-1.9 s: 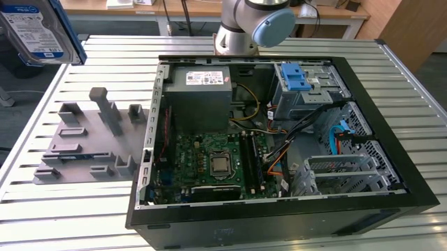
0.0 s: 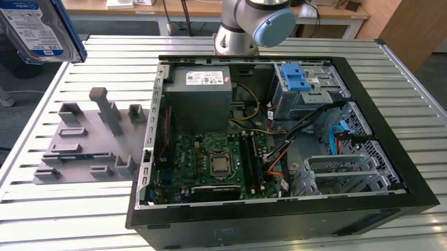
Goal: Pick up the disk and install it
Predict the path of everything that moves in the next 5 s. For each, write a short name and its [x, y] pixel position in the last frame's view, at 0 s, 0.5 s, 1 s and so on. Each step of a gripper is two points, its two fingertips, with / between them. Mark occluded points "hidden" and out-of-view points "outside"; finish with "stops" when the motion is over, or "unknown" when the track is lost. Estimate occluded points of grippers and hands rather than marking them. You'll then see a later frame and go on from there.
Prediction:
hard disk in blue caddy: [29, 17] [29, 17] [30, 17] [31, 17] [33, 17] [36, 18] [39, 18] [42, 18] [45, 18] [47, 18] [50, 18]

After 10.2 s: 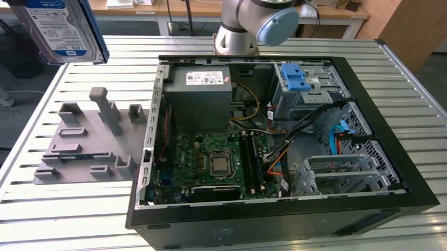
hard disk in blue caddy: [56, 17] [59, 17] [61, 18] [64, 18] [66, 19] [68, 20] [71, 22] [73, 23] [76, 24] [79, 25] [81, 26]
robot gripper: [21, 6]/[26, 3] [24, 6]/[29, 4] [26, 7]/[31, 5] [29, 7]/[34, 5] [32, 8]/[37, 6] [34, 9]/[39, 7] [37, 10]/[42, 8] [39, 11]/[44, 9] [42, 13]/[46, 10] [44, 14]/[49, 11] [47, 15]/[51, 12]

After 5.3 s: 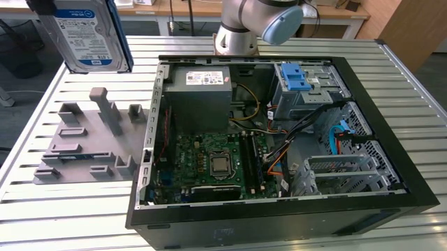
hard disk in blue caddy: [82, 27] [85, 27] [87, 28] [91, 29] [95, 30] [100, 31] [104, 31] [108, 31] [114, 32] [120, 33] [126, 33]
robot gripper: [48, 15]/[52, 13] [51, 16]/[55, 13] [54, 17]/[58, 14] [57, 18]/[61, 15] [61, 18]/[65, 16] [66, 19]/[70, 16] [71, 20]/[74, 17] [75, 20]/[79, 17] [81, 21]/[85, 18] [87, 21]/[91, 19] [94, 22]/[97, 19]

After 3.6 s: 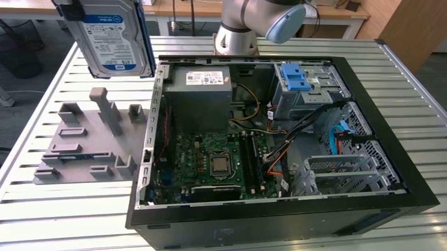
hard disk in blue caddy: [109, 31] [115, 32] [121, 33] [127, 33] [133, 34] [139, 35] [146, 37] [152, 38] [159, 39] [164, 39] [170, 40]
robot gripper: [76, 20]/[80, 17] [82, 21]/[86, 18] [89, 22]/[92, 19] [95, 22]/[98, 20] [101, 23]/[104, 20] [109, 24]/[111, 22] [116, 26]/[118, 23] [122, 27]/[125, 24] [129, 28]/[131, 25] [136, 28]/[137, 26] [142, 29]/[144, 26]

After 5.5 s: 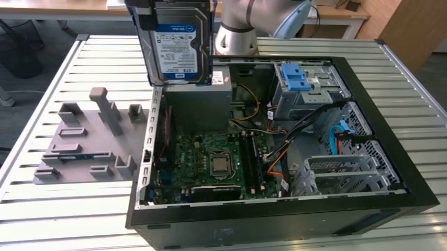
hard disk in blue caddy: [176, 41] [179, 43] [182, 44] [184, 46] [188, 47] [194, 49] [201, 51] [209, 52] [216, 52] [222, 52] [226, 53]
robot gripper: [149, 30]/[150, 27] [152, 31]/[153, 29] [154, 33]/[156, 30] [157, 34]/[158, 32] [160, 36]/[162, 33] [166, 38]/[168, 35] [174, 39]/[175, 37] [183, 40]/[183, 38] [191, 41]/[191, 38] [197, 41]/[198, 38] [201, 41]/[201, 38]

